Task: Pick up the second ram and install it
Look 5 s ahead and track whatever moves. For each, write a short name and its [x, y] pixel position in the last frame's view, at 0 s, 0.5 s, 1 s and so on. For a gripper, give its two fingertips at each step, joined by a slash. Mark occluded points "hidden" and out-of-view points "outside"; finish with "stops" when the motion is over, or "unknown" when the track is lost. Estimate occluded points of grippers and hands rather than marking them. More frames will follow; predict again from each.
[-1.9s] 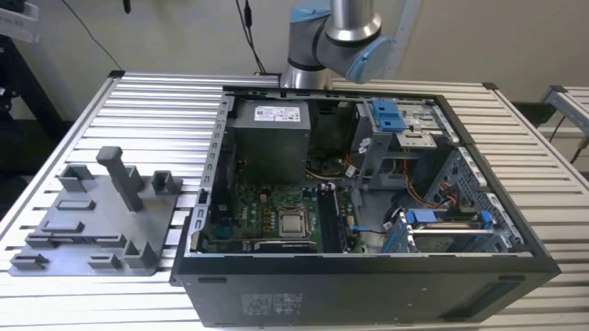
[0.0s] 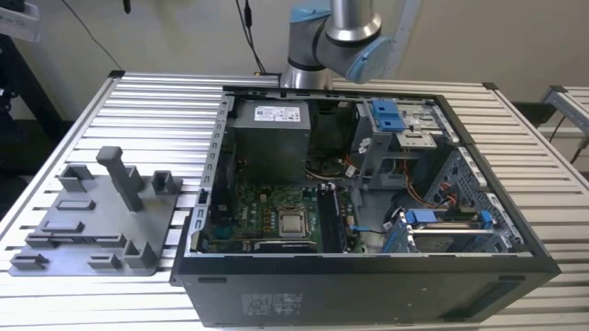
gripper: [14, 142]/outside [14, 142]/outside [16, 144]/outside [19, 148]/outside [23, 152]/[4, 175] [27, 156]/[8, 179] [31, 160]/[13, 183] [35, 164]/[17, 186] stops

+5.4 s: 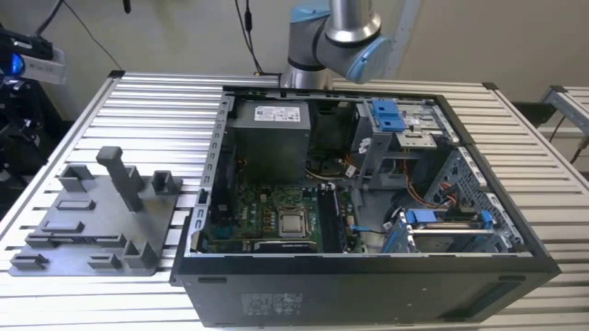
gripper: [37, 166]/[20, 189] [40, 170]/[23, 192] [44, 174]/[27, 197] [47, 179]/[30, 201] [49, 182]/[33, 204] [51, 185]/[35, 207] [53, 187]/[37, 210] [54, 189]/[38, 211] [55, 191]/[40, 213] [56, 192]/[41, 214] [58, 195]/[43, 217]

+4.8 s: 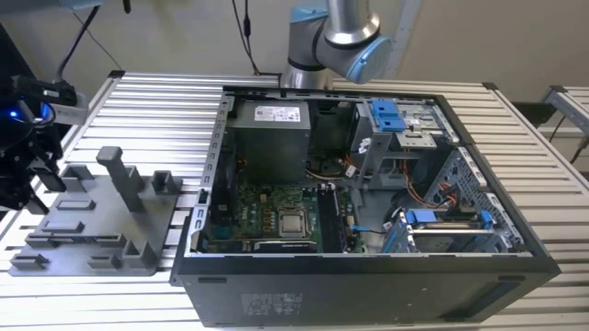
gripper: [57, 194]/[42, 216] [60, 197]/[45, 219] [64, 200]/[49, 222] [67, 203]/[53, 225] [68, 207]/[55, 228] [69, 210]/[56, 232] [70, 213]/[57, 235] [71, 215]/[58, 237] [72, 218]/[59, 239] [72, 220]/[59, 241] [74, 222]/[61, 244]

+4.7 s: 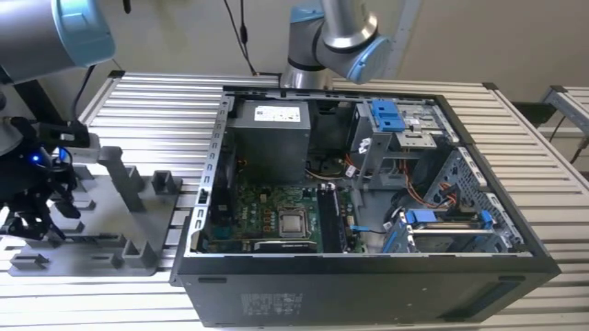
gripper: [73, 221]/[60, 242] [74, 223]/[62, 245] [76, 226]/[64, 247] [77, 227]/[65, 249] [77, 227]/[66, 249] [78, 228]/[66, 249] [77, 229]/[66, 250] stops

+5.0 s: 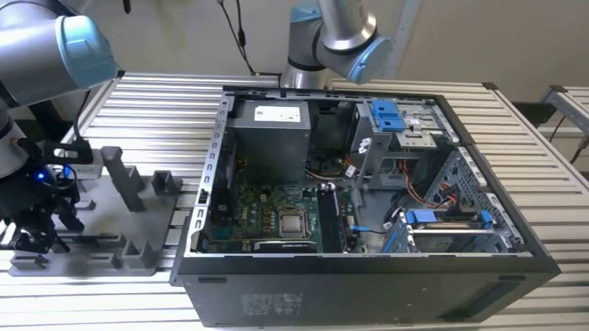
gripper: [76, 233]/[64, 254] [74, 238]/[68, 249] [72, 241]/[69, 246] [71, 243]/[70, 245] [71, 243]/[70, 245] [71, 243]/[70, 245] [71, 242]/[70, 245] [69, 240]/[68, 242] [67, 238]/[65, 240] stops

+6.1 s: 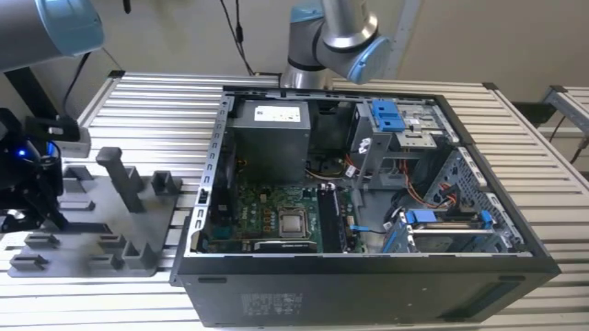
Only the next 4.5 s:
RAM stick: [64, 227] [63, 225] [61, 222] [60, 220] [58, 218] [57, 217] [56, 216] stops
gripper: [59, 229]/[57, 231] [57, 227]/[55, 229] [55, 225]/[53, 227] [53, 223]/[51, 225] [50, 220]/[49, 222] [49, 219]/[48, 221] [48, 218]/[46, 220] stops

